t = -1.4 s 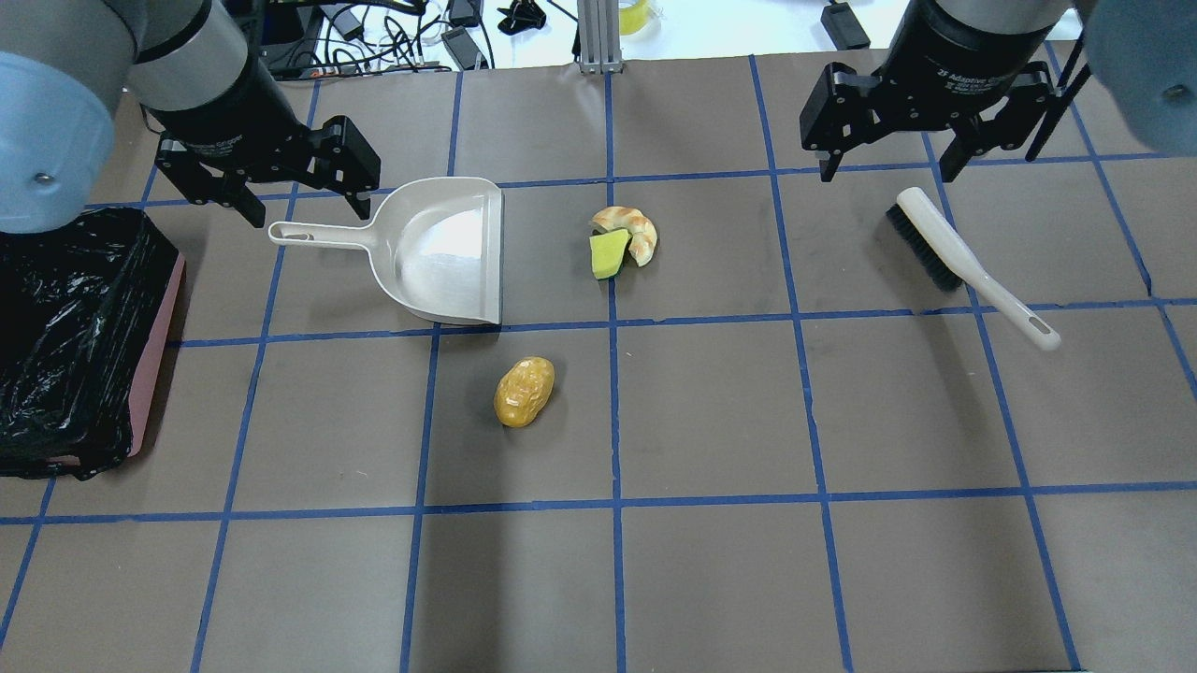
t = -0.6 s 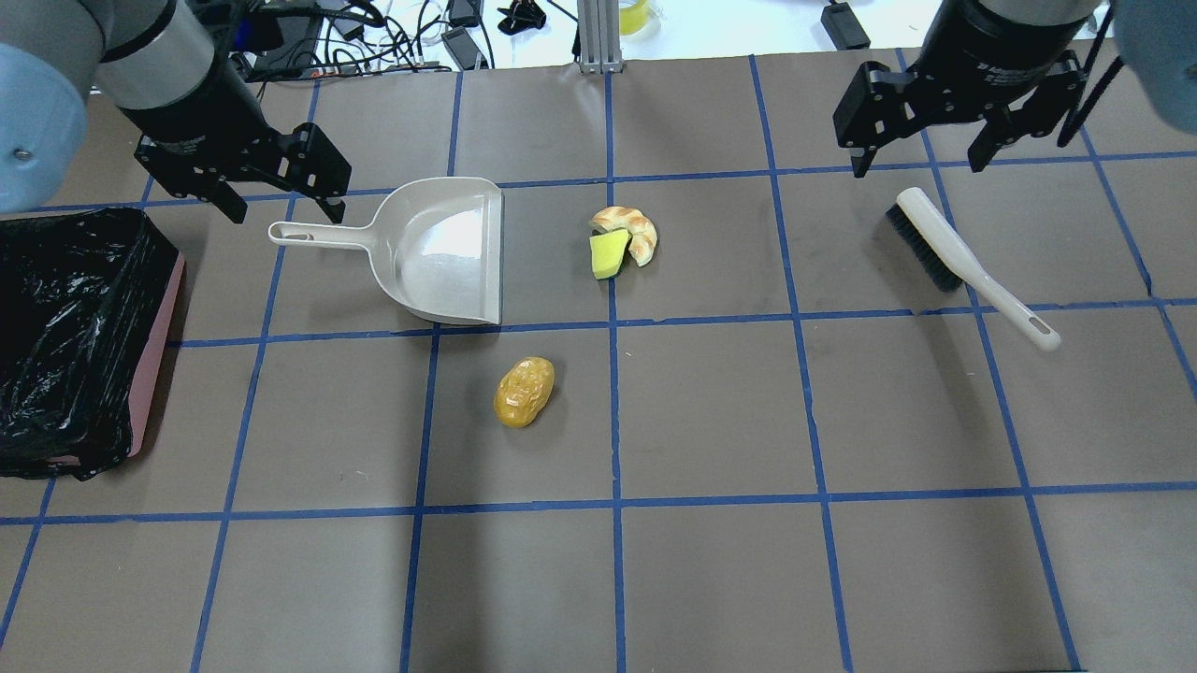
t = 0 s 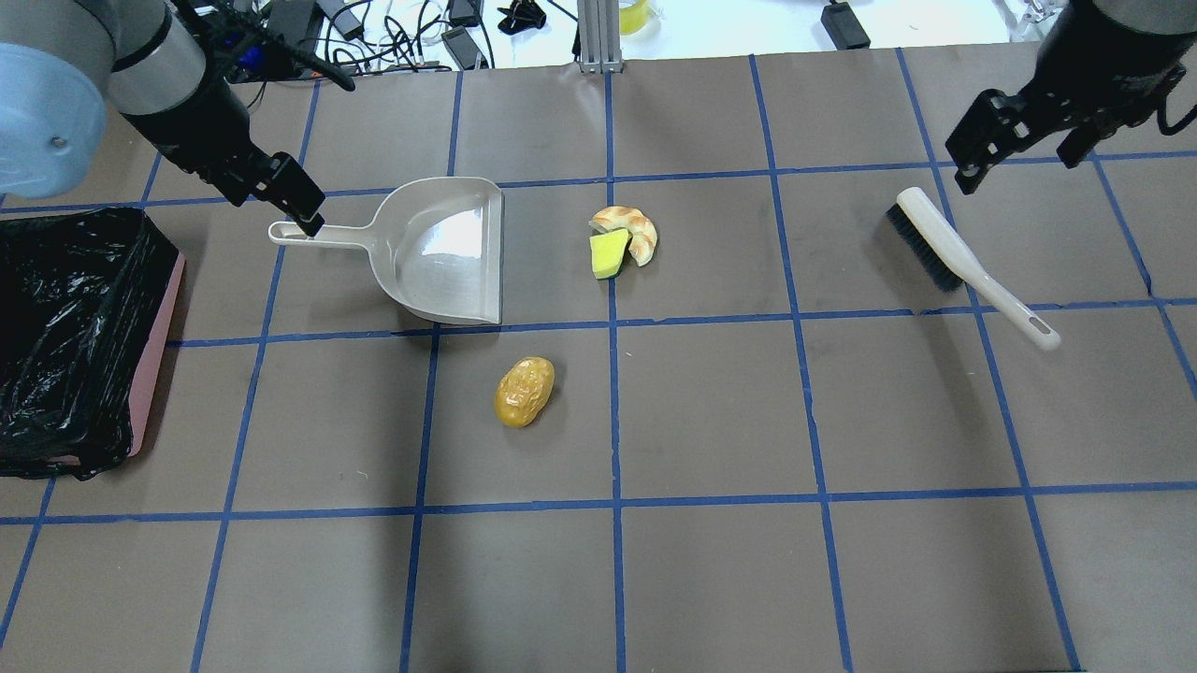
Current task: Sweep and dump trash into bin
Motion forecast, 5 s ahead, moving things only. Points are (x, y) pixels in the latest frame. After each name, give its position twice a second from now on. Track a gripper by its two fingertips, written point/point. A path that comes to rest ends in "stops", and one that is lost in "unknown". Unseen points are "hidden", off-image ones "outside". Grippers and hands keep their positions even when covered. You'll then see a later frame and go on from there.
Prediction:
white brush with black bristles: (963, 262) (963, 262) (963, 262) (963, 262) (963, 262) (963, 262) (963, 262) (962, 266) (963, 246) (901, 231) (800, 250)
robot's left gripper: (262, 203)/(321, 235) (306, 177)/(332, 229) (326, 175)/(325, 231) (327, 192)/(323, 246) (337, 211)/(335, 262) (337, 220)/(336, 269) (340, 227)/(339, 269) (341, 241)/(341, 258) stops
robot's right gripper: (987, 198)/(1075, 166) (1021, 232)/(1087, 190) (989, 284)/(1045, 247) (984, 306)/(1038, 273) (984, 321)/(1033, 292) (981, 322)/(1024, 299) (988, 319)/(1021, 300) (996, 317)/(1011, 308) (997, 301)/(1015, 296) (912, 283)/(931, 282) (793, 304)/(813, 302)

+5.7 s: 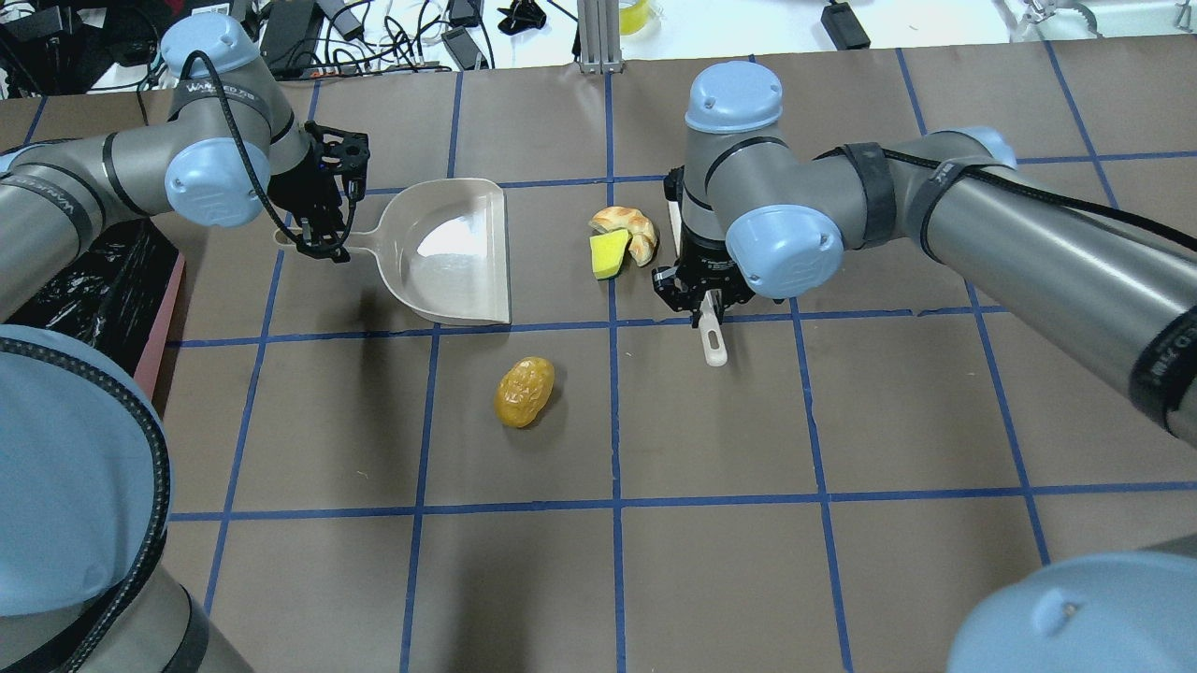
white dustpan: (425, 249) (426, 250) (426, 252) (426, 252) (426, 253) (419, 256) (373, 281) (338, 316) (330, 373) (338, 393) (341, 397)
white brush with black bristles: (696, 267) (669, 269) (571, 279) (500, 291) (449, 300) (484, 273) (535, 276) (558, 303) (516, 384) (483, 454) (450, 470)
yellow sponge piece: (608, 252) (608, 252) (531, 255) (469, 264) hidden (415, 262) (370, 288) (337, 324) (332, 382) (340, 402) hidden
croissant: (628, 232) (625, 230) hidden hidden (462, 221) hidden hidden (384, 288) (380, 341) (387, 366) hidden
golden-brown potato: (524, 391) (524, 391) (521, 391) (470, 404) (443, 423) (443, 423) (443, 423) (444, 424) (445, 428) hidden hidden
robot's left gripper: (347, 245)/(346, 263) (348, 245)/(347, 263) (348, 246)/(347, 264) (348, 246)/(347, 264) (348, 245)/(347, 263) (341, 240)/(339, 258) (293, 248)/(289, 267) (256, 305)/(249, 324) (244, 363)/(238, 384) (253, 387)/(248, 409) (256, 391)/(251, 412)
robot's right gripper: (697, 323)/(716, 321) (650, 329)/(669, 327) (572, 333)/(590, 333) (487, 344)/(505, 346) (428, 353)/(447, 357) (468, 328)/(488, 331) (540, 299)/(561, 303) (551, 349)/(571, 354) (502, 426)/(523, 431) (463, 497)/(484, 501) (443, 541)/(463, 545)

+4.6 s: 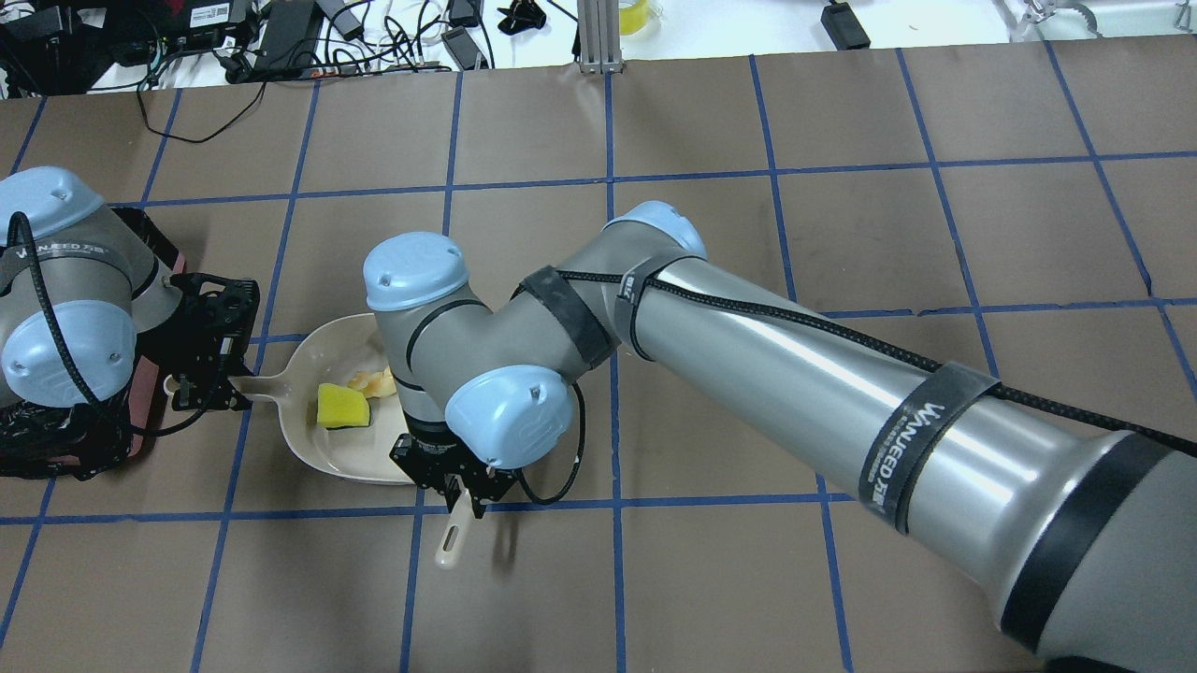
white dustpan: (340, 396) (341, 397) (342, 398) (339, 392) (334, 380) (259, 341) (125, 279) hidden hidden hidden (2, 243)
white brush with black bristles: (477, 467) (443, 470) (410, 473) (411, 459) (447, 428) (563, 355) (748, 246) (826, 231) (889, 231) (951, 230) (959, 237)
yellow sponge piece: (342, 406) hidden hidden hidden (320, 372) (247, 344) (113, 293) (81, 292) (63, 299) (46, 305) (62, 299)
croissant: (389, 370) hidden hidden hidden (368, 348) (299, 313) (171, 248) hidden hidden hidden hidden
golden-brown potato: hidden hidden hidden (323, 365) (341, 339) (273, 294) (131, 233) (112, 239) (112, 256) (112, 273) (107, 266)
robot's left gripper: (254, 388)/(249, 410) (256, 392)/(251, 413) (256, 393)/(252, 415) (253, 386)/(248, 408) (248, 378)/(243, 399) (208, 344)/(204, 366) (27, 301)/(27, 324) outside outside outside outside
robot's right gripper: (458, 508)/(479, 512) (438, 543)/(459, 547) (394, 517)/(415, 523) (352, 495)/(373, 502) (399, 483)/(419, 489) (521, 399)/(544, 402) (721, 304)/(745, 306) (883, 266)/(907, 267) (948, 271)/(970, 269) (973, 284)/(993, 282) (967, 292)/(987, 290)

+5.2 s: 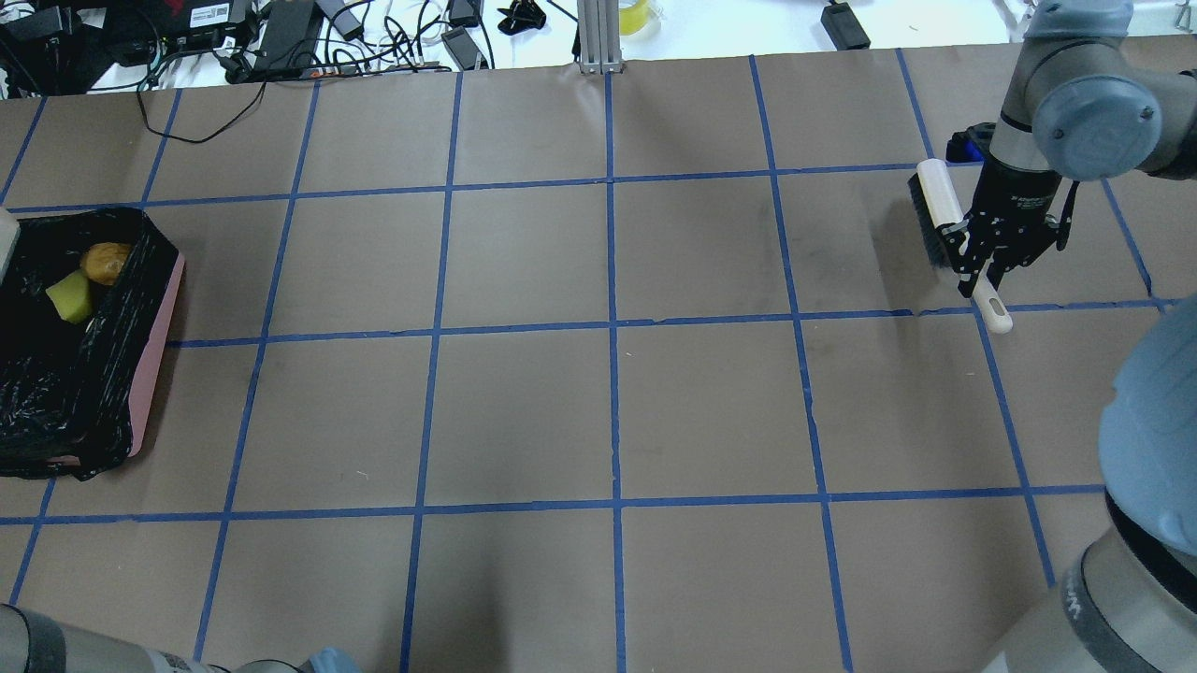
white dustpan: (2, 243) (28, 230) (113, 208) (273, 188) (372, 194) (389, 214) (405, 233) stops
robot's left gripper: outside outside (43, 178)/(34, 202) (205, 176)/(201, 197) (292, 191)/(289, 210) (320, 219)/(316, 237) (331, 219)/(325, 247) (319, 191)/(313, 244) (335, 170)/(343, 225) (365, 165)/(410, 215) (313, 190)/(389, 222)
robot's right gripper: (965, 294)/(985, 293) (963, 296)/(983, 295) (962, 298)/(982, 297) (960, 301)/(980, 300) (944, 299)/(999, 295) (951, 282)/(1023, 276) (980, 227)/(1065, 221) (971, 183)/(1068, 178) (907, 180)/(1008, 173) (889, 186)/(991, 181) (873, 193)/(975, 185)

